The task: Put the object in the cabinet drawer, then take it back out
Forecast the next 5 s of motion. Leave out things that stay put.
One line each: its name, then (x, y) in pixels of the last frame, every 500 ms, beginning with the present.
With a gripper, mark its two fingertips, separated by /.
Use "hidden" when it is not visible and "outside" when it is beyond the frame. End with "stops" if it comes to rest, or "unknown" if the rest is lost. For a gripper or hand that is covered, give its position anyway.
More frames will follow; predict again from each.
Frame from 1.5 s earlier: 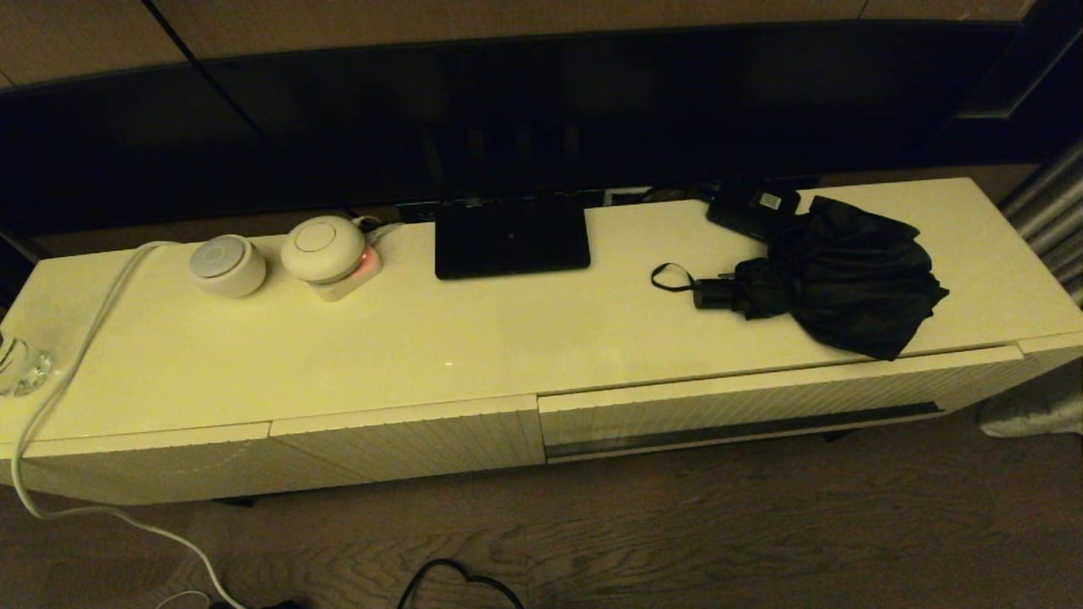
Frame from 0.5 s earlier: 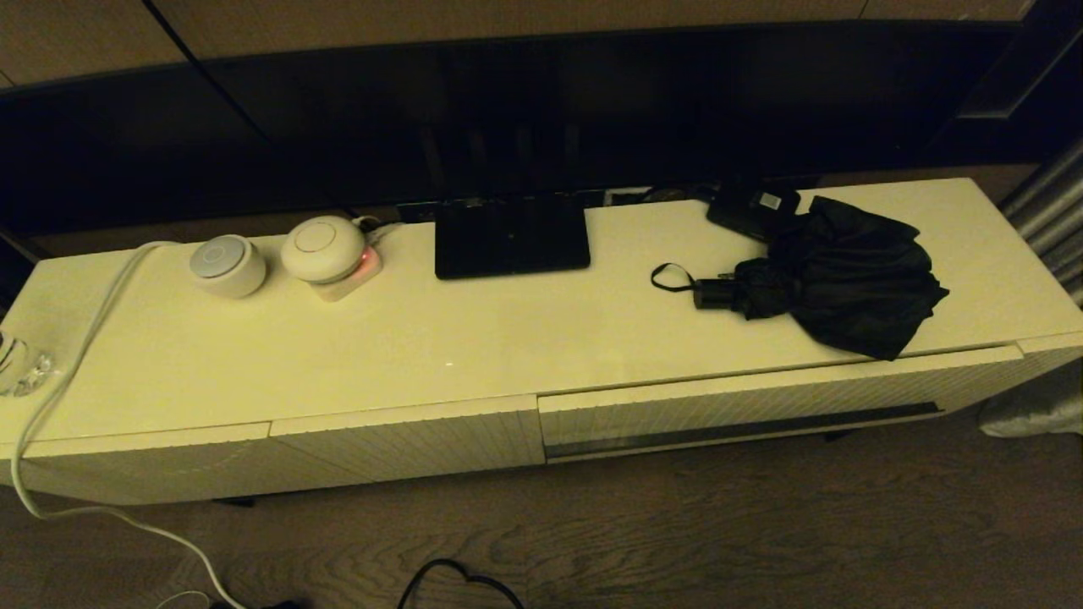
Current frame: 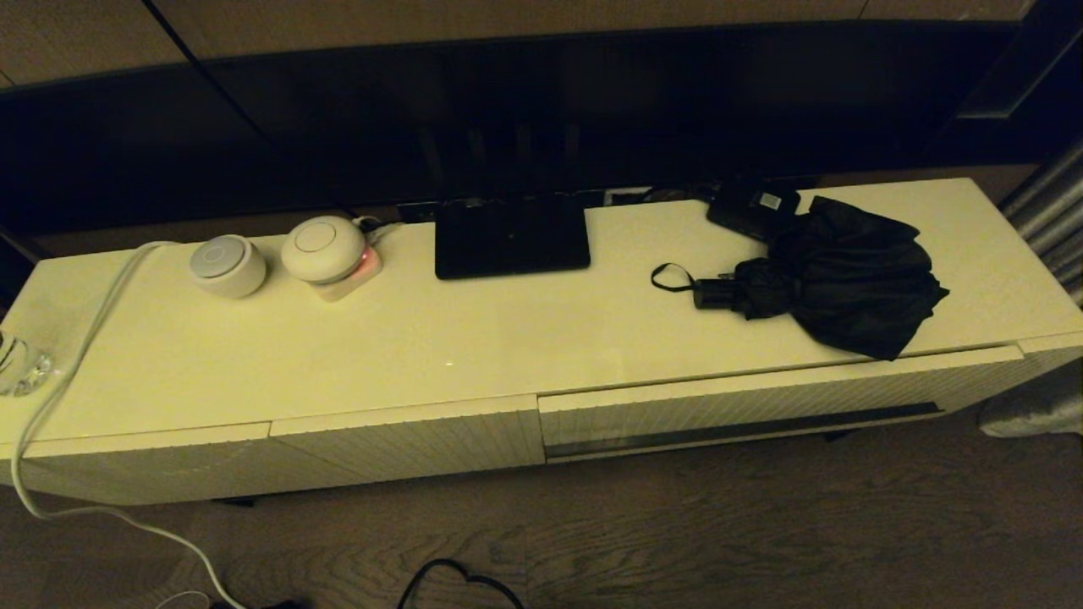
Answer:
robot's right gripper: outside outside outside (993, 444)/(994, 442) (871, 550)/(871, 547) (834, 590)/(833, 587) outside (821, 594)/(820, 592) (811, 573)/(811, 571) (800, 559)/(800, 558) (793, 540)/(792, 535)

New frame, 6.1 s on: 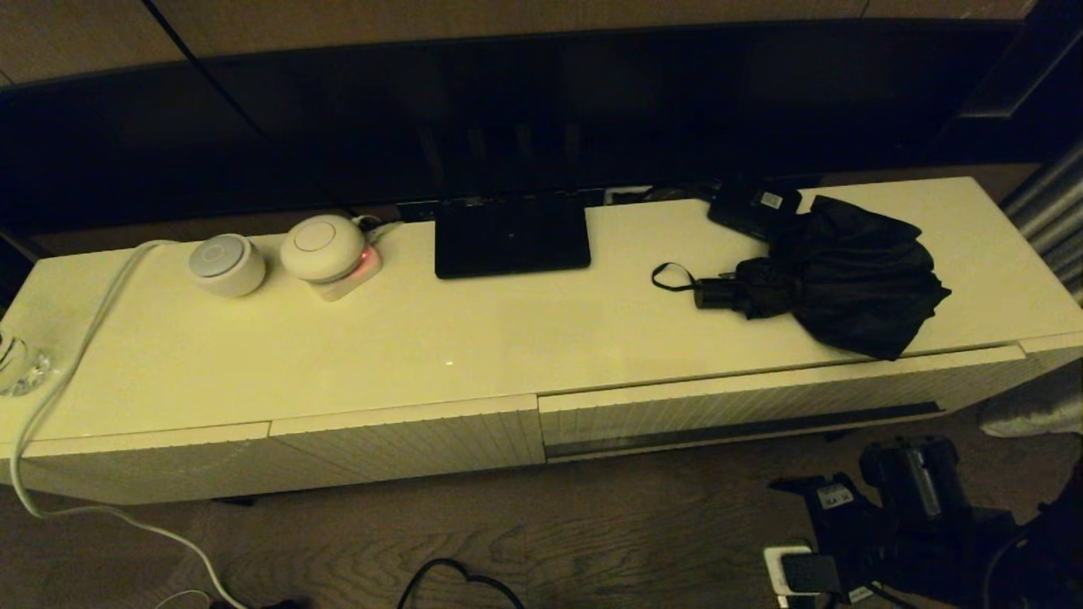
white cabinet drawer: (778, 404) (778, 404) (778, 404) (778, 404) (778, 404) (778, 404) (778, 404) (780, 410) (783, 420) (786, 429) (788, 434)
robot's right gripper: (792, 562)/(773, 486) (777, 543)/(762, 464) (766, 523)/(753, 446) (754, 501)/(746, 427) (748, 496)/(740, 424) (745, 494)/(737, 423) (749, 504)/(740, 432) (759, 532)/(746, 455) (777, 575)/(760, 492) (779, 586)/(764, 500) (776, 551)/(771, 516)

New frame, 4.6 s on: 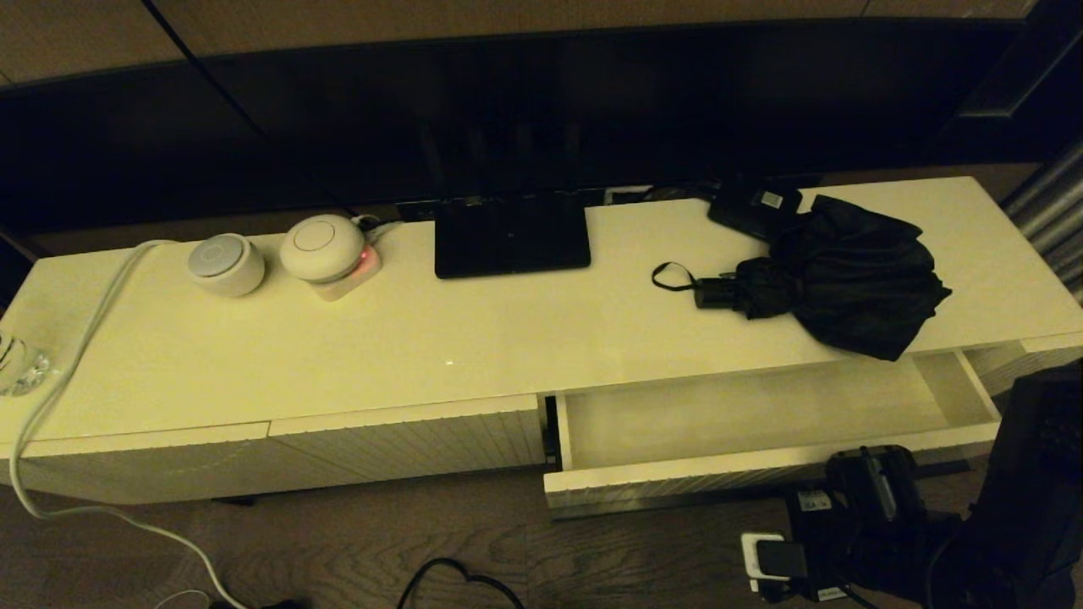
white cabinet drawer: (787, 431) (789, 435) (789, 435) (789, 435) (789, 435) (789, 435) (789, 435) (789, 435) (791, 441) (794, 454) (797, 468)
robot's right gripper: (776, 578)/(764, 503) (778, 537)/(777, 533) (824, 562)/(824, 560) (902, 524)/(903, 522) (929, 539)/(930, 537) (854, 485)/(856, 484) (815, 443)/(817, 443) (806, 428)/(808, 428) (805, 440)/(807, 440) (818, 479)/(819, 479) (827, 527)/(829, 527)

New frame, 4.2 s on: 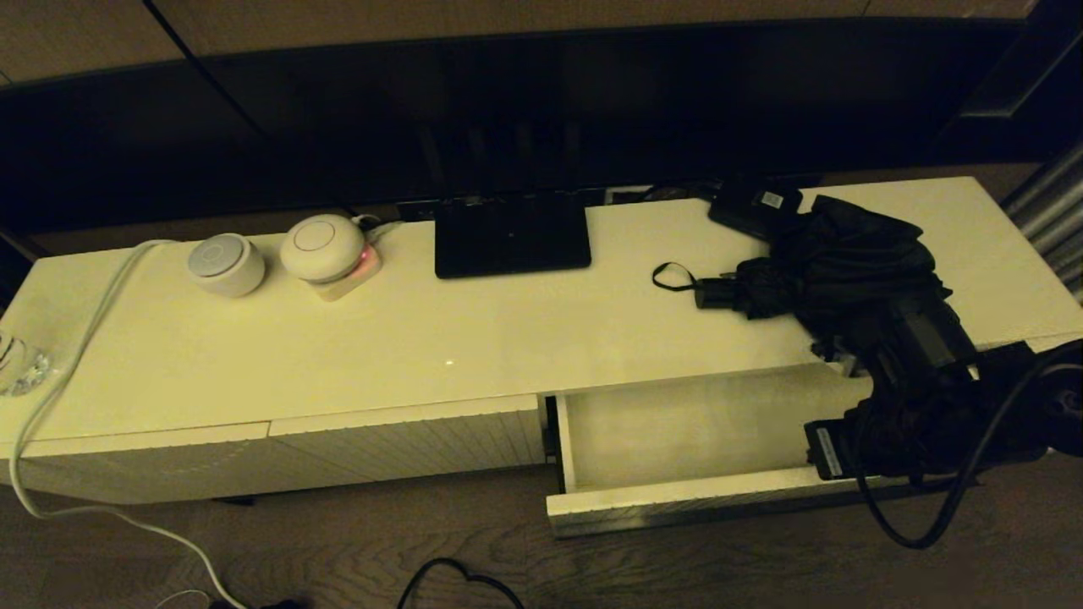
white cabinet drawer: (792, 445) (795, 459) (798, 474) (802, 489) stops
robot's right gripper: (811, 459)/(812, 458) (822, 497)/(823, 497) (833, 546)/(834, 546) (852, 602)/(853, 601) (858, 606)/(860, 605) (892, 531)/(893, 530) (957, 478)/(957, 475) (899, 431)/(899, 429) (867, 417)/(867, 386) (846, 385)/(849, 307) (820, 360)/(824, 274)

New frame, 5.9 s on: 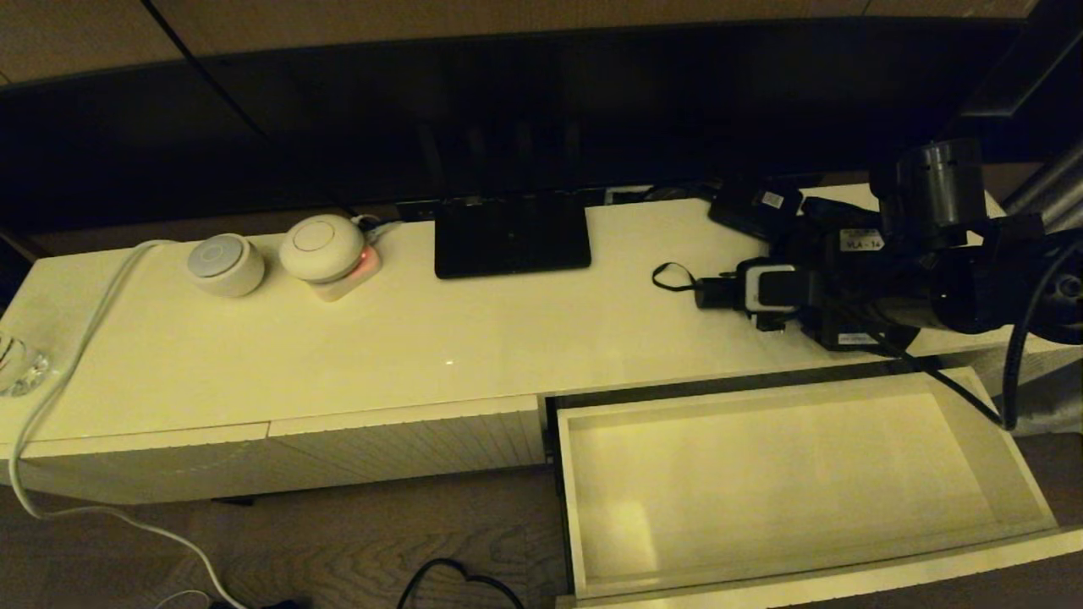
black folding umbrella: (829, 281) (829, 281) (829, 281) (829, 281) (834, 284) (847, 292) (887, 313) (953, 394) (941, 418) (923, 438) (905, 458)
robot's right gripper: (807, 331)/(812, 246) (797, 308)/(806, 223) (790, 314)/(799, 231) (787, 312)/(795, 236) (793, 307)/(797, 271) (811, 315)/(814, 279) (863, 342)/(863, 300) (943, 429)/(939, 379) (930, 520)/(932, 466) (867, 497)/(872, 451) (884, 499)/(881, 454)

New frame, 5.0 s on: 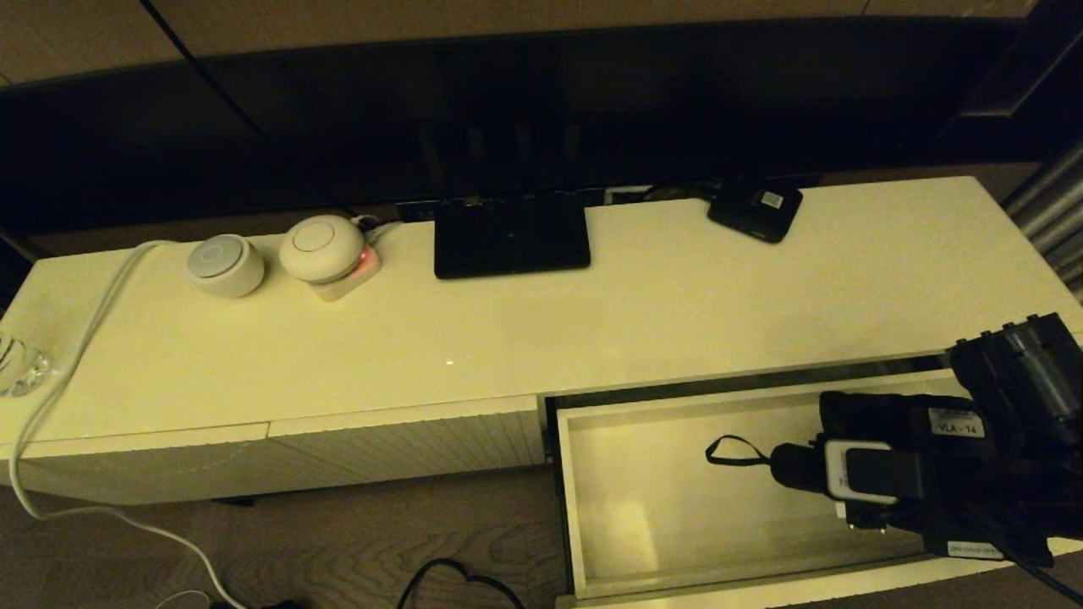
black folding umbrella: (905, 458) (882, 486) (865, 490) (850, 492) (850, 492) (850, 492) (850, 492) (849, 492) (843, 482) (838, 473) (834, 467)
white cabinet drawer: (804, 492) (804, 492) (804, 492) (804, 492) (804, 492) (804, 492) (804, 492) (804, 492) (802, 483) (800, 475) (799, 470)
robot's right gripper: (884, 499)/(881, 454) (863, 525)/(859, 483) (873, 542)/(862, 484) (866, 525)/(859, 440) (906, 547)/(904, 446) (916, 601)/(915, 594) outside outside outside (851, 599)/(850, 597) (821, 539)/(821, 537)

